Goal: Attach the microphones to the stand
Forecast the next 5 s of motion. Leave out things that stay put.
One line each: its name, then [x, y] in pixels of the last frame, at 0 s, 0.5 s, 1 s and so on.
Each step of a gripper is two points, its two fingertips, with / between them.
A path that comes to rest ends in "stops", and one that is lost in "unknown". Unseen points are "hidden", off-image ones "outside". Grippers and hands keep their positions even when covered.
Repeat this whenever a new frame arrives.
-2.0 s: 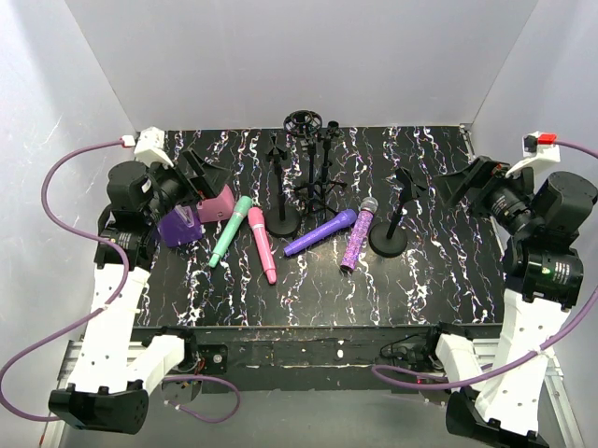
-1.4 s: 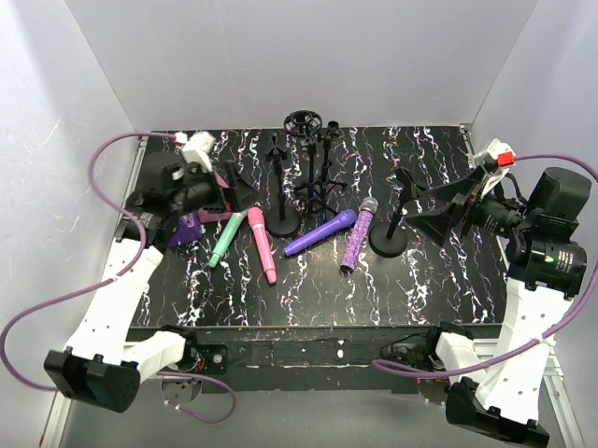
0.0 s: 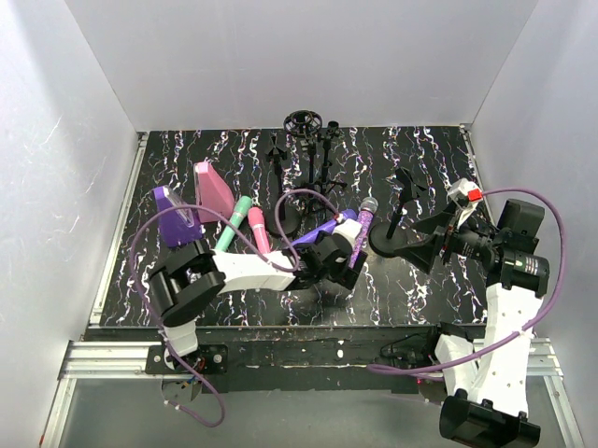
glittery purple microphone with silver head: [359, 234] [359, 234] [353, 237] [351, 202] [373, 171] [396, 160] [389, 178] [385, 195] [383, 197] [370, 197] [337, 197]
robot's left gripper: [330, 259]/[355, 273] [338, 256]/[357, 265] [339, 260]/[349, 265] [327, 235]/[339, 238] [356, 204]/[368, 207] [376, 205]/[387, 208] [354, 206]/[381, 219] [367, 180]/[382, 188] [386, 180]/[396, 186] [396, 180]/[400, 183] [365, 179]/[373, 185]
robot's right gripper: [394, 248]/[409, 225] [395, 247]/[410, 225] [395, 247]/[411, 225] [396, 241]/[407, 219] [381, 201]/[391, 199] [372, 172]/[377, 179] [369, 193]/[371, 190] [370, 218]/[367, 210] [369, 220]/[366, 212] [368, 220]/[364, 212] [368, 201]/[369, 180]

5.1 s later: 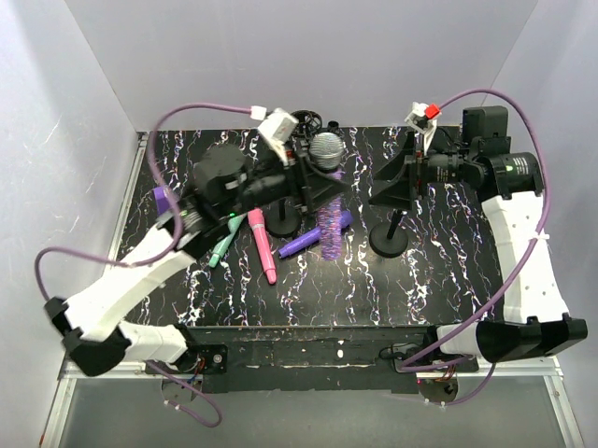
glittery purple microphone with silver head: [328, 197] [236, 222] [227, 231] [225, 232] [225, 232] [225, 232] [231, 231] [241, 228] [241, 228] [257, 217] [291, 188]
black tripod stand with ring shock mount: [309, 164] [309, 164] [309, 164] [309, 164] [304, 155] [308, 154] [315, 186] [322, 237] [329, 247] [334, 249] [334, 249]
robot's left gripper: [339, 177]/[348, 184] [241, 200]/[255, 207] [228, 210]/[243, 216] [228, 211]/[243, 216] [228, 211]/[243, 217] [226, 212]/[241, 217] [232, 210]/[246, 216] [246, 205]/[259, 212] [243, 205]/[256, 212] [259, 202]/[271, 210] [297, 169]/[310, 178]
robot's right gripper: [367, 200]/[372, 177] [324, 190]/[340, 172] [302, 162]/[318, 147] [297, 164]/[306, 154] [295, 149]/[296, 147] [295, 128]/[296, 127] [315, 176]/[315, 174] [316, 236]/[316, 233] [319, 249]/[317, 242] [335, 261]/[328, 234] [349, 269]/[343, 241]

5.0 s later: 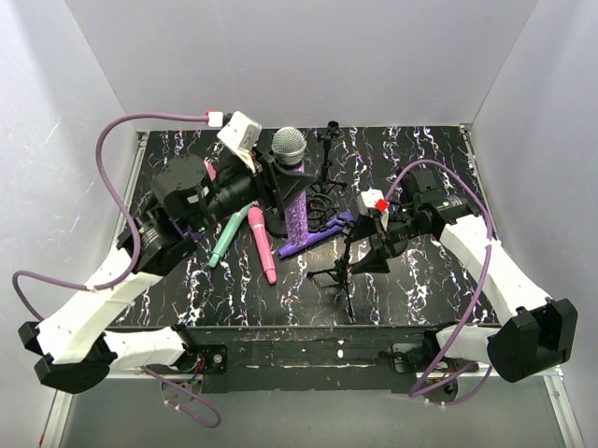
glittery purple microphone with silver head: [293, 187] [304, 166] [301, 162] [300, 166] [302, 167] [303, 168] [307, 170] [307, 183] [303, 196] [307, 209] [309, 209]
robot's left gripper: [300, 165]/[313, 174] [305, 141]/[320, 148] [302, 142]/[317, 147] [298, 143]/[312, 147] [304, 146]/[318, 153] [304, 150]/[318, 156] [312, 151]/[326, 159] [314, 166]/[325, 176] [308, 188]/[320, 195] [309, 195]/[320, 203] [313, 196]/[324, 204]
robot's right gripper: [350, 271]/[344, 243] [357, 287]/[354, 258] stops

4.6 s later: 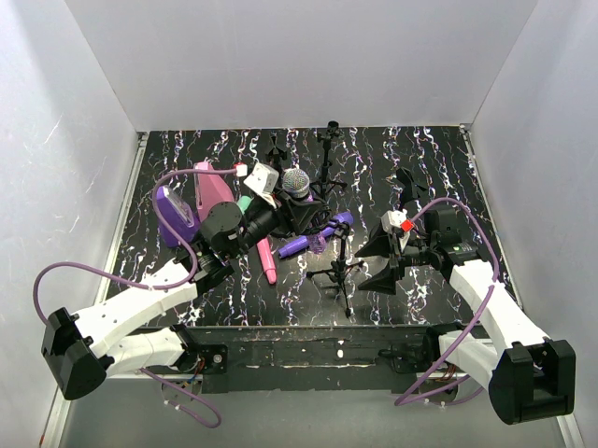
glittery purple microphone with silver head: [307, 211] [309, 209] [310, 208] [310, 208] [309, 207] [304, 196] [320, 126] [376, 35] [441, 16] [438, 47] [428, 71]
black tripod stand with ring shock mount: [332, 252] [333, 250] [334, 246] [335, 242] [334, 241] [334, 236] [345, 183] [384, 102] [438, 72] [434, 104] [425, 128]
robot's left gripper: [309, 196]/[320, 204] [312, 195]/[324, 202] [295, 195]/[324, 210] [280, 200]/[310, 215] [255, 209]/[283, 225] [248, 214]/[277, 229] [242, 216]/[272, 231] [241, 217]/[271, 231] [244, 216]/[275, 230] [245, 215]/[276, 230] [249, 215]/[280, 231]
robot's right gripper: [357, 285]/[354, 256] [357, 286]/[354, 257] [360, 278]/[354, 248] [356, 262]/[355, 232] [342, 245]/[343, 219] [337, 222]/[337, 222] [337, 168]/[337, 168] [406, 61]/[406, 60] [450, 58]/[450, 58] [445, 102]/[445, 102] [432, 114]/[433, 114]

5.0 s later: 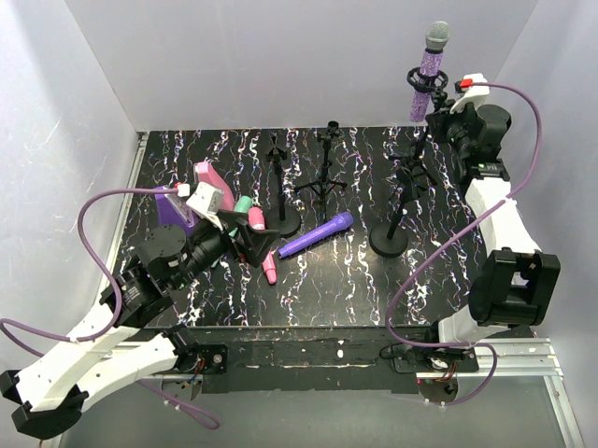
glittery purple microphone with silver head: [427, 72] [435, 82] [440, 87] [446, 90] [455, 91] stops
black tripod stand with ring shock mount: [424, 128] [433, 131] [436, 136] [438, 140] stops
robot's left gripper: [249, 215]/[280, 230] [257, 217]/[288, 231] [252, 215]/[282, 230] [252, 216]/[282, 231] [252, 218]/[282, 233] [248, 218]/[278, 233] [241, 220]/[271, 236] [234, 225]/[264, 239] [257, 226]/[290, 235] [273, 218]/[302, 223] [328, 158]/[358, 163]
robot's right gripper: [432, 115]/[432, 115] [439, 122]/[439, 122] [440, 128]/[441, 128] [442, 128]/[446, 128] [441, 126]/[448, 125] [435, 125]/[456, 123] [439, 131]/[464, 129] [431, 172]/[461, 167] [427, 215]/[460, 207] [395, 258]/[413, 239] [392, 260]/[408, 240]

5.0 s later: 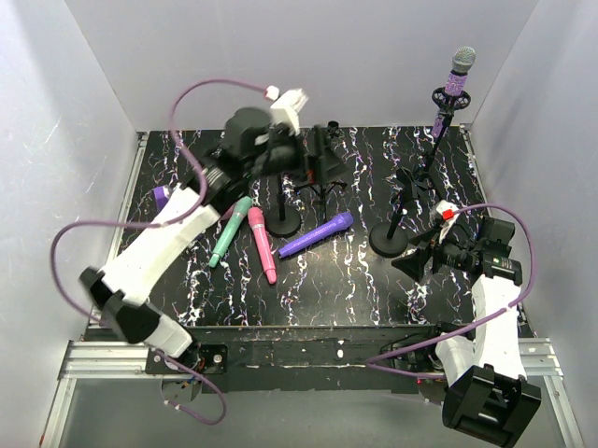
black tripod stand with clip: [324, 170] [324, 170] [324, 170] [324, 170] [324, 170] [326, 169] [334, 168] [346, 171] [345, 186] [336, 236] [331, 261]
robot's left gripper: [322, 164]/[351, 168] [329, 141]/[363, 149] [328, 141]/[360, 149] [320, 154]/[350, 161] [322, 161]/[345, 168] [324, 161]/[334, 164] [333, 159]/[339, 161] [350, 152]/[355, 155] [350, 157]/[354, 162] [333, 231]/[336, 237] [337, 247]/[340, 252]

